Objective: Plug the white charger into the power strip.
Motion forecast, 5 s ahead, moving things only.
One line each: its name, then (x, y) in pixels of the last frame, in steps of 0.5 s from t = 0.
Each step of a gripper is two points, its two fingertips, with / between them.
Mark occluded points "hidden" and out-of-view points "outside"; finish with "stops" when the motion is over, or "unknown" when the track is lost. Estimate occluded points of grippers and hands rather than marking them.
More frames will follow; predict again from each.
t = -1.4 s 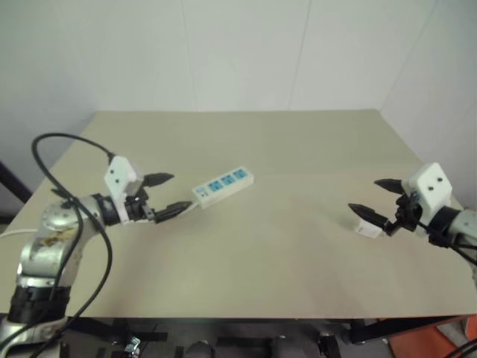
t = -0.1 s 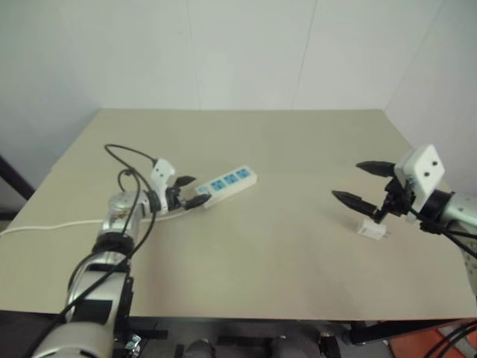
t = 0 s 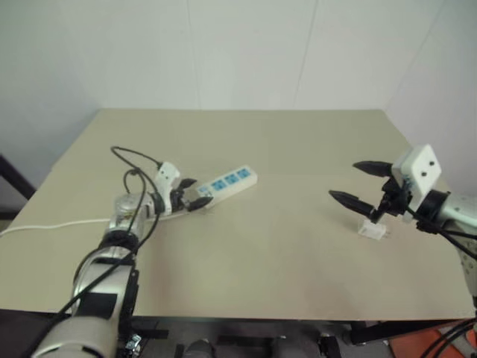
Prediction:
white power strip: (226, 186) (235, 194) (245, 202) (258, 216) (260, 224) (262, 232) (262, 236) (262, 236) (262, 238) (262, 229) (272, 230)
left gripper: (198, 181)/(214, 198) (206, 190)/(221, 208) (215, 199)/(229, 218) (226, 211)/(236, 234) (235, 215)/(241, 241) (244, 219)/(246, 248) (243, 220)/(244, 250) (240, 221)/(241, 250) (241, 222)/(243, 250) (240, 217)/(245, 241) (249, 218)/(256, 243)
right gripper: (353, 165)/(328, 192) (351, 168)/(327, 194) (349, 171)/(325, 197) (347, 172)/(323, 199) (351, 173)/(327, 200) (354, 174)/(330, 202) (356, 175)/(331, 202) (357, 173)/(332, 201) (361, 172)/(335, 200) (371, 190)/(355, 219) (366, 202)/(362, 230)

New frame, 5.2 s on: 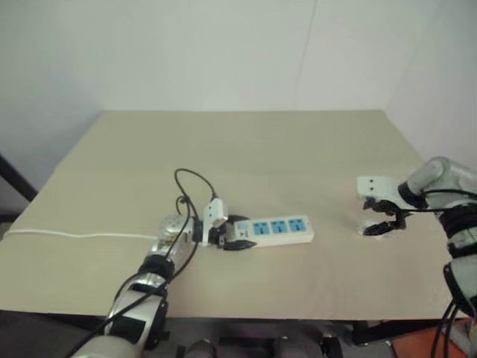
white power strip: (274, 231) (271, 231) (268, 231) (266, 231) (266, 231) (265, 232) (264, 235) (262, 238) (259, 241) stops
white charger: (371, 230) (368, 228) (365, 227) (363, 225) (363, 226) (336, 204) (288, 178) (268, 196) (247, 214) (240, 223) (241, 225)
left gripper: (250, 219)/(257, 244) (247, 219)/(255, 244) (245, 220)/(253, 244) (243, 221)/(251, 245) (243, 221)/(251, 245) (242, 221)/(250, 246) (240, 222)/(247, 248) (237, 224)/(244, 251) (234, 226)/(241, 253) stops
right gripper: (363, 207)/(362, 234) (359, 208)/(359, 236) (354, 209)/(355, 237) (351, 210)/(351, 238) (350, 213)/(348, 236) (328, 195)/(323, 210) (283, 171)/(277, 182) (262, 188)/(256, 199) (241, 205)/(236, 216) (233, 213)/(228, 224) (233, 215)/(229, 227)

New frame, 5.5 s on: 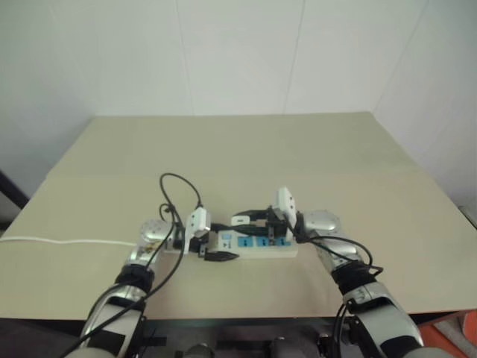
white power strip: (258, 244) (258, 244) (249, 248) (252, 246) (253, 245) (253, 245) (253, 245) (253, 245) (252, 245) (247, 245) (245, 245)
white charger: (241, 225) (244, 225) (262, 226) (247, 196) (250, 189) (247, 212) (242, 224) (239, 227) (239, 229) (234, 230) (233, 232)
left gripper: (233, 227)/(239, 256) (234, 229)/(239, 257) (227, 233)/(230, 260) (230, 230)/(233, 258) (231, 230)/(235, 257) (231, 230)/(235, 257) (231, 230)/(235, 257) (231, 230)/(235, 257) (230, 230)/(234, 257) (224, 231)/(230, 258) (222, 233)/(228, 261)
right gripper: (233, 215)/(229, 227) (236, 215)/(233, 227) (256, 216)/(253, 228) (244, 183)/(237, 193) (250, 176)/(241, 183) (243, 200)/(237, 210) (235, 213)/(230, 224) (232, 217)/(228, 230) (232, 219)/(228, 232) (226, 221)/(223, 234) (229, 222)/(227, 239)

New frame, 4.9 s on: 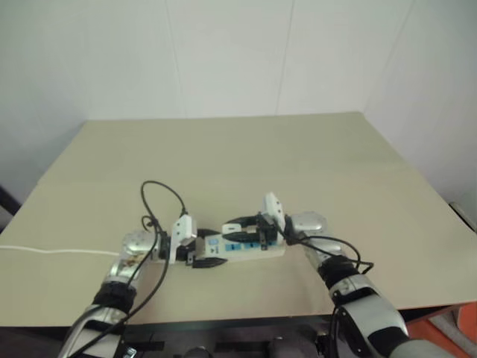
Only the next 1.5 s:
left gripper: (221, 233)/(228, 260) (225, 232)/(228, 262) (169, 221)/(177, 250) (139, 218)/(152, 245)
right gripper: (224, 223)/(221, 236) (249, 220)/(247, 248) (326, 214)/(316, 242) (365, 214)/(350, 241)

